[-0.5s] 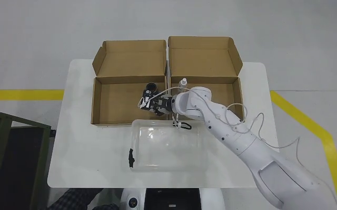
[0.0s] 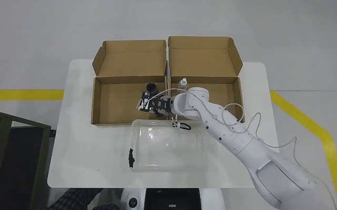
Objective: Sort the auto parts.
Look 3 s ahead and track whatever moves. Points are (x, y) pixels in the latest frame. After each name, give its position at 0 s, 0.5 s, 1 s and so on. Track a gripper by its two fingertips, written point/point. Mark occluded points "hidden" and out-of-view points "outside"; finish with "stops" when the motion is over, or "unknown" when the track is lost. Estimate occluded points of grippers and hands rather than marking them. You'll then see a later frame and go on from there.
robot's right gripper: (149, 111)/(151, 102) (146, 112)/(148, 98) (145, 108)/(150, 92) (167, 111)/(181, 84) (198, 116)/(224, 89) (224, 123)/(255, 102) (226, 124)/(259, 104)

